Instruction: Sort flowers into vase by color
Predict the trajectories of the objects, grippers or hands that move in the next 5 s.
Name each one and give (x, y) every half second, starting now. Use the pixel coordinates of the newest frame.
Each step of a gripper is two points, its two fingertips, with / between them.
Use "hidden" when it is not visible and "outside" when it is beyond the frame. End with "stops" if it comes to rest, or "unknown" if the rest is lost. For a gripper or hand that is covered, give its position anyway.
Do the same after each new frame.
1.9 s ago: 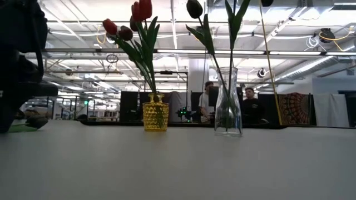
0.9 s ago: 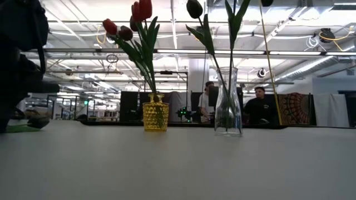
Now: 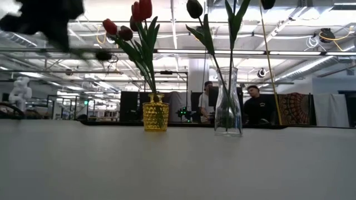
robot's left gripper: (62, 59)/(62, 58) outside outside outside outside outside stops

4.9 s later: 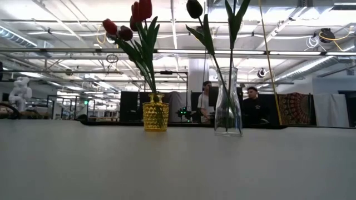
dark tulip with green stem: hidden hidden hidden hidden hidden (231, 18) (229, 21) (226, 26) (224, 34) (223, 43) (224, 51)
robot's left gripper: outside outside outside outside outside (85, 7)/outside (86, 7)/outside (86, 7)/outside (87, 6)/outside stops
robot's right gripper: outside outside outside outside outside outside outside outside outside (206, 1)/(206, 1) (204, 12)/(204, 12)

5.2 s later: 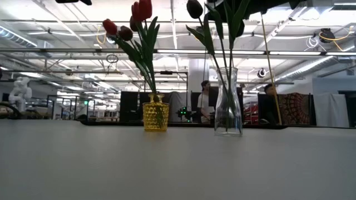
dark tulip with green stem: (224, 53) (226, 59) (226, 60) (225, 62) (224, 66) (225, 59) (228, 43) (234, 34) (242, 28) (243, 26) (239, 27)
robot's left gripper: (89, 4)/outside (89, 4)/outside (89, 4)/outside (91, 3)/outside (91, 3)/outside (91, 3)/outside (92, 4)/outside (96, 6)/(97, 1) outside (89, 1)/outside (89, 1)/outside
robot's right gripper: (205, 17)/(205, 17) (208, 31)/(208, 31) (208, 33)/(208, 33) (208, 31)/(208, 32) (207, 28)/(208, 36) (213, 11)/(214, 23) outside outside outside outside outside

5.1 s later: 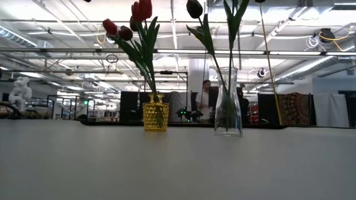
dark tulip with green stem: (238, 28) (235, 18) (228, 17) (208, 35) (171, 75) (134, 115) (120, 131) stops
robot's left gripper: (89, 1)/outside (90, 7)/(91, 2) (90, 7)/(91, 2) (89, 7)/(91, 2) (89, 6)/(90, 1) (89, 6)/(90, 1) (85, 3)/outside (99, 13)/(97, 7) (120, 34)/(121, 29) (112, 76)/(113, 72) (116, 113)/(116, 112)

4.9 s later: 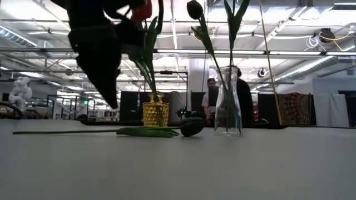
dark tulip with green stem: (120, 131) (120, 131) (120, 131) (119, 131) (119, 131) (120, 126) (123, 115) (127, 103) (121, 58) (108, 10) (104, 2)
robot's left gripper: (116, 107)/(116, 105) (125, 118)/(125, 118) (126, 118)/(124, 118) (127, 128)/(125, 129) (124, 129)/(122, 130) (123, 135)/(121, 136) (122, 136)/(121, 136) (122, 127)/(122, 127) (127, 66)/(127, 66) outside outside

